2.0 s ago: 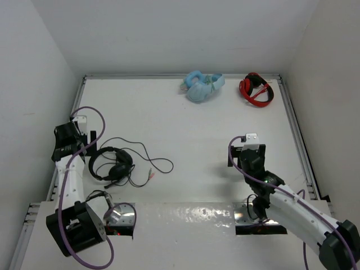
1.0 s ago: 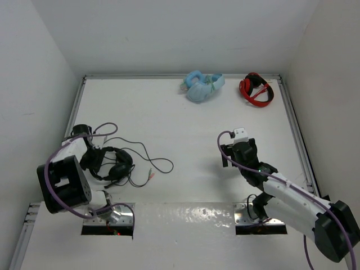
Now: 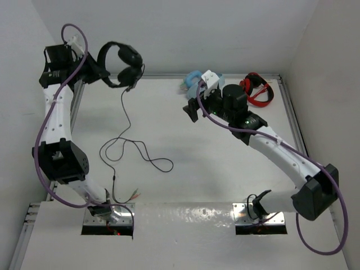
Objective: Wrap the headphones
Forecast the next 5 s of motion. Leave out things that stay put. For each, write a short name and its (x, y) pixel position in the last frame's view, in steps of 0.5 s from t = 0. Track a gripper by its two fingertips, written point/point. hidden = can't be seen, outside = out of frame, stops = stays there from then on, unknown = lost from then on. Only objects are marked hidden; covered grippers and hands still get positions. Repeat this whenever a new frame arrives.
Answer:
black wired headphones: (121, 66) (135, 53) (136, 55) (139, 78) (161, 94) (173, 97) (173, 98) (172, 100) (173, 106) (174, 106) (179, 98)
robot's left gripper: (109, 73)/(109, 73) (121, 64)/(121, 64) (120, 67)/(121, 67) (122, 75)/(123, 75) (143, 84)/(144, 84) (157, 91)/(158, 91) (157, 91)/(157, 91) (159, 90)/(159, 90) (160, 102)/(160, 102) (160, 96)/(160, 96) (167, 89)/(168, 89)
robot's right gripper: (184, 106)/(199, 93) (141, 112)/(153, 99) (148, 94)/(148, 94) (162, 89)/(162, 89) (183, 80)/(184, 80) (192, 78)/(192, 78) (187, 75)/(187, 75) (160, 80)/(160, 80) (183, 72)/(184, 71) (208, 78)/(208, 78) (197, 95)/(206, 92)

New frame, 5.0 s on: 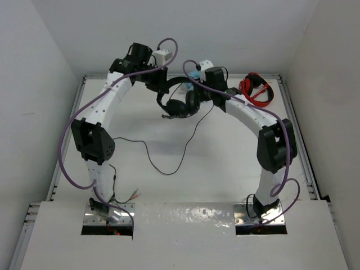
black wired headphones: (179, 100) (172, 67) (159, 49) (138, 40) (123, 38) (113, 39) (117, 60) (128, 90) (150, 99) (157, 97) (163, 80)
robot's left gripper: (167, 91)/(168, 91) (155, 52)/(156, 52) (137, 42)/(138, 42) (116, 40)/(116, 40) (96, 48)/(96, 48) (87, 50)/(87, 49) (82, 54)/(83, 53) (105, 83)/(106, 83) (128, 82)/(129, 82) (142, 80)/(143, 81) (145, 63)/(145, 63)
robot's right gripper: (199, 93)/(207, 90) (175, 86)/(188, 85) (164, 109)/(173, 109) (158, 132)/(158, 132) (149, 144)/(149, 144) (140, 150)/(140, 150) (144, 149)/(144, 149) (150, 99)/(150, 99) (194, 70)/(194, 70) (206, 71)/(206, 71) (187, 80)/(194, 80)

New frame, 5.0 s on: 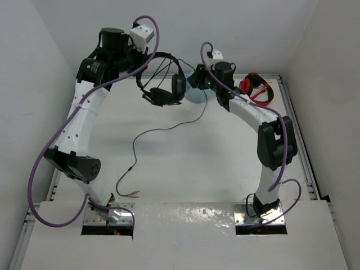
black wired headphones: (163, 82) (168, 53) (162, 46) (125, 36) (118, 46) (118, 58) (137, 90) (152, 99) (161, 98) (168, 75) (172, 63)
robot's left gripper: (145, 65)/(145, 65) (144, 43)/(145, 43) (135, 43)/(136, 43) (104, 46)/(105, 45) (96, 56)/(97, 55) (94, 60)/(94, 60) (125, 87)/(125, 88) (142, 88)/(142, 89) (149, 81)/(149, 82) (153, 53)/(154, 54) (156, 52)/(156, 52)
robot's right gripper: (189, 78)/(195, 78) (164, 102)/(173, 101) (171, 109)/(171, 109) (133, 136)/(133, 136) (130, 157)/(130, 157) (134, 154)/(134, 154) (170, 67)/(170, 67) (211, 60)/(211, 60) (211, 74)/(212, 74) (183, 89)/(186, 89) (167, 101)/(175, 100)

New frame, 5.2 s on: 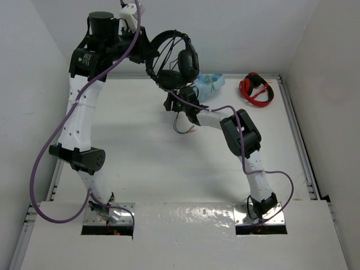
black wired headphones: (173, 62) (170, 57) (170, 56) (168, 53) (143, 35) (136, 46) (129, 37) (127, 34) (124, 36) (123, 39) (125, 51)
robot's left gripper: (156, 52)/(157, 52) (153, 47)/(153, 47) (153, 47)/(154, 47) (153, 46)/(153, 46) (120, 33)/(121, 33) (115, 53)/(115, 53) (114, 43)/(114, 43) (108, 41)/(108, 41) (107, 46)/(108, 46) (106, 45)/(107, 45) (103, 60)/(104, 60)
robot's right gripper: (166, 103)/(175, 102) (173, 118)/(181, 117) (181, 117)/(187, 116) (182, 124)/(190, 123) (178, 138)/(178, 138) (156, 152)/(156, 152) (167, 128)/(167, 128) (147, 151)/(147, 151) (144, 152)/(144, 152) (135, 146)/(135, 146) (123, 140)/(123, 140)

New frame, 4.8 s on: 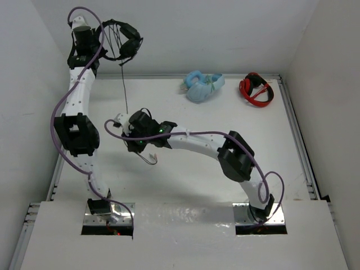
black wired headphones: (120, 41) (130, 63) (136, 49) (141, 48) (139, 45) (146, 56) (144, 78) (152, 98) (162, 111) (171, 110) (176, 97)
robot's left gripper: (100, 48)/(100, 48) (109, 68)/(110, 67) (119, 57)/(120, 56) (127, 57)/(128, 56) (125, 52)/(125, 52) (127, 62)/(128, 62) (125, 78)/(126, 78) (135, 86)/(135, 86) (150, 97)/(151, 97) (161, 95)/(162, 95) (167, 82)/(167, 82)
robot's right gripper: (130, 147)/(130, 147) (120, 128)/(120, 128) (130, 141)/(130, 141) (128, 144)/(128, 144) (127, 142)/(127, 142) (111, 141)/(111, 141) (124, 112)/(124, 112) (167, 78)/(167, 78) (196, 55)/(196, 55) (212, 76)/(212, 76) (205, 92)/(205, 92)

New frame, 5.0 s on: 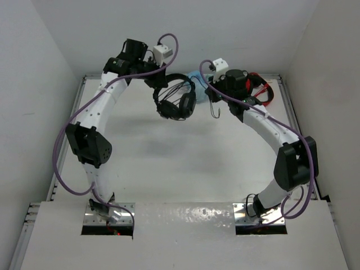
black wired headphones: (175, 98) (184, 87) (183, 78) (185, 71) (185, 68) (185, 65) (182, 60) (179, 54) (178, 49) (178, 48) (174, 44)
robot's left gripper: (166, 84)/(167, 85) (174, 74)/(175, 74) (174, 67)/(174, 67) (172, 60)/(172, 60) (171, 57)/(172, 57) (169, 55)/(170, 55) (163, 52)/(163, 53) (156, 50)/(156, 50) (154, 49)/(154, 49) (154, 49)/(155, 49) (148, 48)/(149, 48)
robot's right gripper: (207, 90)/(207, 90) (186, 95)/(187, 94) (180, 94)/(187, 92) (182, 101)/(189, 99) (185, 105)/(193, 105) (205, 94)/(217, 95) (214, 88)/(225, 87) (188, 97)/(200, 93) (188, 78)/(199, 80) (182, 78)/(182, 78) (165, 90)/(165, 90)

